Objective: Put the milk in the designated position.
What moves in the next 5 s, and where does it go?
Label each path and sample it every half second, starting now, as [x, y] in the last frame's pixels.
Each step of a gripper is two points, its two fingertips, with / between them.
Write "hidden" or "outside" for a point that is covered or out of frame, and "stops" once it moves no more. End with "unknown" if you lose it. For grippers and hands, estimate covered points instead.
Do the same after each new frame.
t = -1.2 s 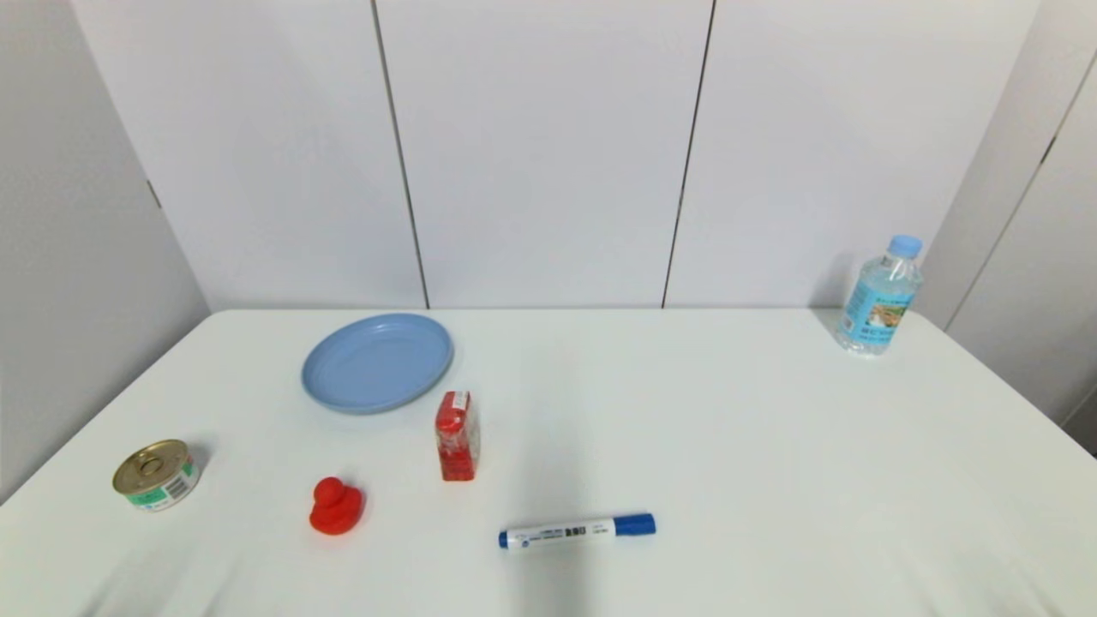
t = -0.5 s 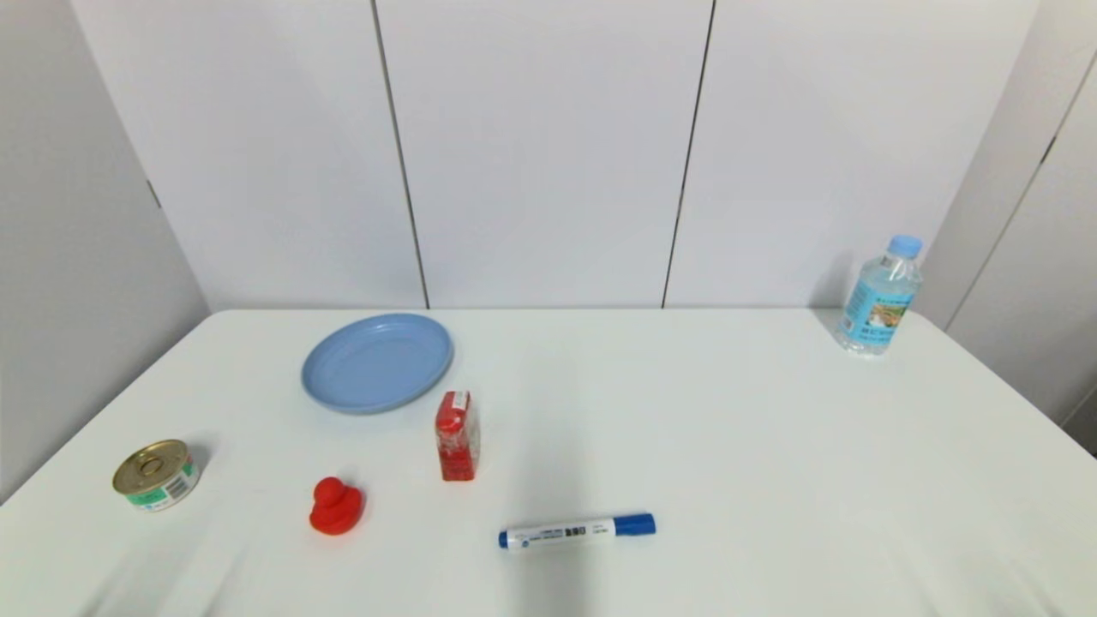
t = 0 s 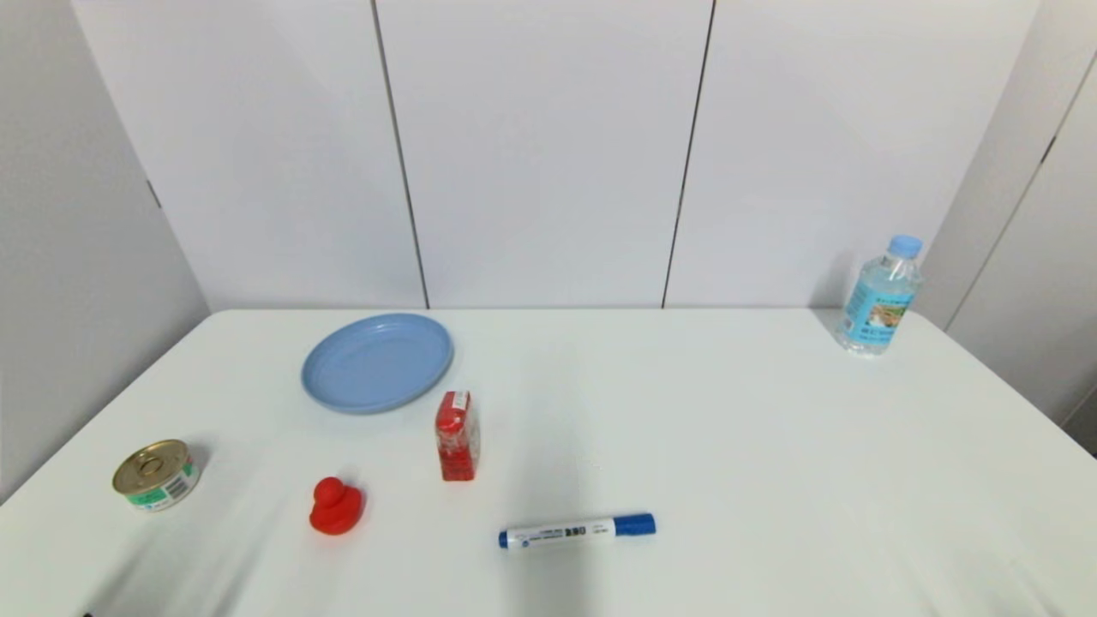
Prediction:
red milk carton: [458, 435] [458, 435] [458, 435] [458, 435] [458, 434] [458, 434] [453, 433] [444, 413] [433, 374] [324, 300] [253, 291]
robot's left gripper: outside/[88, 615] [142, 367]/[215, 471] [348, 367]/[372, 461] [412, 372]/[434, 444] [443, 382]/[464, 443] [464, 398]/[484, 459] [467, 419]/[476, 448] [461, 428]/[466, 447] [459, 377]/[465, 397] [332, 283]/[344, 297] [249, 278]/[265, 287]

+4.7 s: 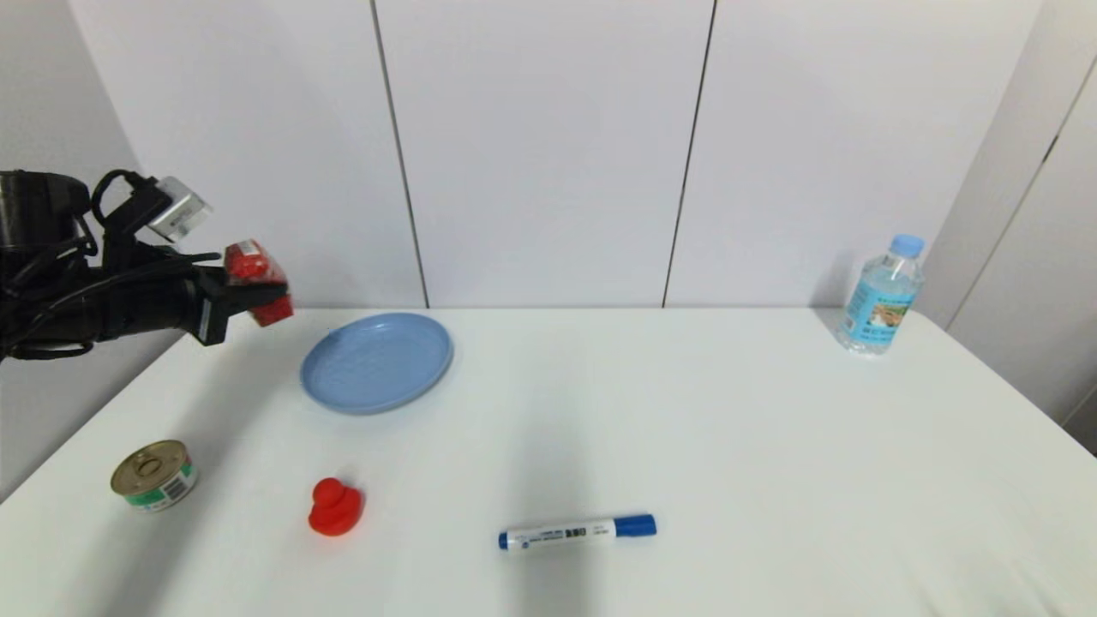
red milk carton: [259, 283] [248, 299] [267, 315] [289, 331] stops
robot's left gripper: [271, 274]/[286, 286] [255, 289]/[271, 297] [276, 303]/[290, 310] [281, 314]/[302, 326] [272, 309]/[308, 330] [258, 297]/[303, 321] [224, 295]/[279, 325] [63, 326]/[173, 372] outside/[68, 582] outside outside

